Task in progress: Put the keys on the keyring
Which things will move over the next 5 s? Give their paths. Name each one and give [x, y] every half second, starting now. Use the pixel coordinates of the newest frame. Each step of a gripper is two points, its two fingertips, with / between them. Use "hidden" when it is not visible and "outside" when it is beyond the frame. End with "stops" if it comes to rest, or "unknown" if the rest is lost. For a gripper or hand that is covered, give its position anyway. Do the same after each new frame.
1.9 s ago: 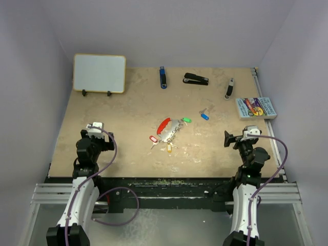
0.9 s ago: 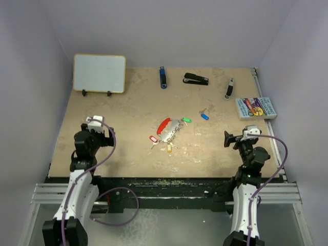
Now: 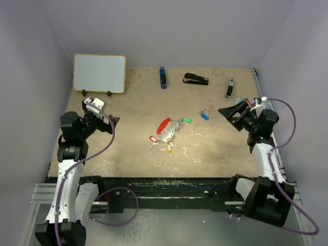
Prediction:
robot's left gripper: [102, 107]/[119, 117] [106, 106]/[121, 119] [113, 109]/[126, 123] [113, 110]/[126, 123] [113, 109]/[126, 123] [113, 107]/[125, 121] [114, 111]/[127, 125] stops
robot's right gripper: [219, 109]/[226, 117] [216, 108]/[228, 109] [205, 119]/[217, 116] [179, 112]/[198, 106] [170, 108]/[189, 103] [176, 117]/[190, 110] [178, 132]/[184, 128] [172, 129]/[176, 126] [171, 133]/[174, 130] [171, 134]/[174, 131] [170, 136]/[174, 133]

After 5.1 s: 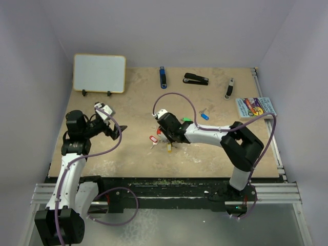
red-handled metal keyring with tagged keys: [169, 130] [169, 130] [170, 131] [167, 138] [161, 139] [151, 145] [154, 142] [150, 141] [150, 138] [151, 137] [154, 133]
robot's left gripper: [114, 111]/[127, 125] [114, 111]/[127, 125] [115, 111]/[127, 125] [123, 112]/[131, 128] [134, 117]/[139, 133] [141, 106]/[145, 124] [145, 113]/[146, 131] [148, 118]/[147, 134] [151, 118]/[146, 137] [150, 111]/[146, 131] [152, 106]/[150, 125]
robot's right gripper: [170, 137]/[174, 134] [172, 137]/[174, 136] [174, 132]/[174, 132] [167, 131]/[167, 131] [162, 132]/[162, 132] [153, 134]/[153, 134] [151, 127]/[151, 127] [151, 129]/[151, 129] [151, 129]/[151, 129] [153, 127]/[153, 127] [159, 122]/[159, 122]

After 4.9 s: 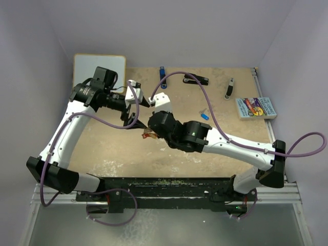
red-handled metal keyring with tagged keys: [153, 134] [156, 132] [157, 132] [156, 134] [156, 135] [158, 136] [159, 134] [158, 132] [157, 131] [156, 129] [155, 125]
robot's left gripper: [150, 107]/[148, 127] [158, 111]/[156, 129] [157, 112]/[155, 131] [158, 113]/[156, 131] [158, 116]/[155, 132] [158, 120]/[155, 133] [158, 123]/[156, 131] [157, 127]/[157, 129] [157, 128]/[157, 129] [156, 126]/[156, 127] [152, 122]/[152, 123]
robot's right gripper: [158, 122]/[158, 122] [159, 124]/[159, 124] [158, 122]/[158, 122] [154, 124]/[154, 124] [155, 125]/[155, 125] [152, 124]/[152, 124] [153, 124]/[153, 124] [155, 124]/[155, 124] [156, 124]/[156, 124] [160, 125]/[160, 125] [182, 116]/[188, 115]

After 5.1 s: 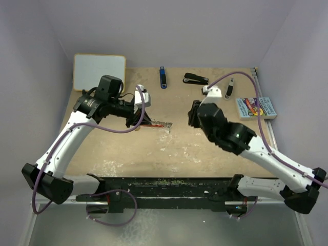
red-handled metal keyring with tagged keys: [155, 125] [152, 123] [151, 122] [152, 121] [152, 121] [152, 120] [151, 118] [149, 113] stops
key with blue tag: hidden [204, 115] [204, 115] [204, 115] [203, 114] [203, 116] [197, 114] [175, 113] [155, 119] [151, 118] [151, 118]
robot's left gripper: [152, 122]/[152, 123] [148, 124]/[148, 124] [148, 121]/[148, 121] [148, 120]/[148, 121] [149, 120]/[149, 121] [149, 119]/[150, 120] [147, 116]/[148, 117] [146, 112]/[147, 113] [148, 114]/[148, 114] stops
robot's right gripper: [189, 112]/[195, 112] [203, 108]/[207, 108] [200, 104]/[205, 104] [200, 107]/[205, 107] [202, 111]/[203, 111] [203, 112]/[204, 112] [205, 107]/[205, 107] [173, 108]/[173, 108] [152, 113]/[152, 113] [147, 111]/[147, 111] [148, 110]/[148, 110]

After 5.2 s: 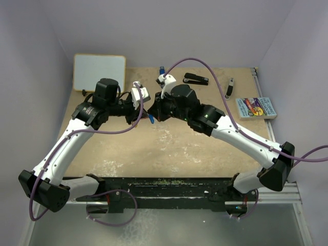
red-handled metal keyring with tagged keys: [149, 114] [149, 114] [149, 115] [148, 115] [145, 110] [143, 107] [142, 107] [141, 108] [145, 112] [147, 116] [147, 116]
key with blue tag: [151, 118] [150, 117] [155, 119] [154, 124] [160, 139] [162, 148] [164, 152] [163, 146] [159, 141] [154, 125] [154, 118]
robot's left gripper: [148, 114]/[148, 115] [148, 114]/[148, 115] [148, 114]/[148, 115] [148, 114]/[148, 114] [145, 111]/[145, 111] [140, 106]/[140, 107] [139, 108]/[139, 108] [139, 108]/[140, 108] [144, 112]/[144, 113] [145, 115]/[145, 115] [145, 115]/[145, 116]
robot's right gripper: [149, 110]/[149, 110] [150, 109]/[150, 109] [153, 111]/[153, 111] [154, 117]/[154, 117] [158, 125]/[158, 125] [163, 142]/[163, 142] [164, 150]/[164, 150] [162, 143]/[162, 143] [158, 134]/[158, 134] [152, 120]/[152, 120] [149, 110]/[149, 110]

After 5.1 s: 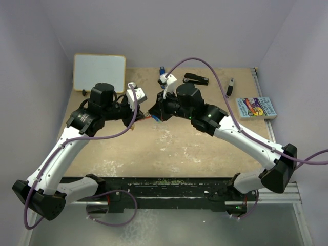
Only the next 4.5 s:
key with blue tag: [154, 117] [151, 117] [149, 118] [148, 119] [149, 119] [148, 119] [149, 119] [150, 120] [147, 118] [149, 119]

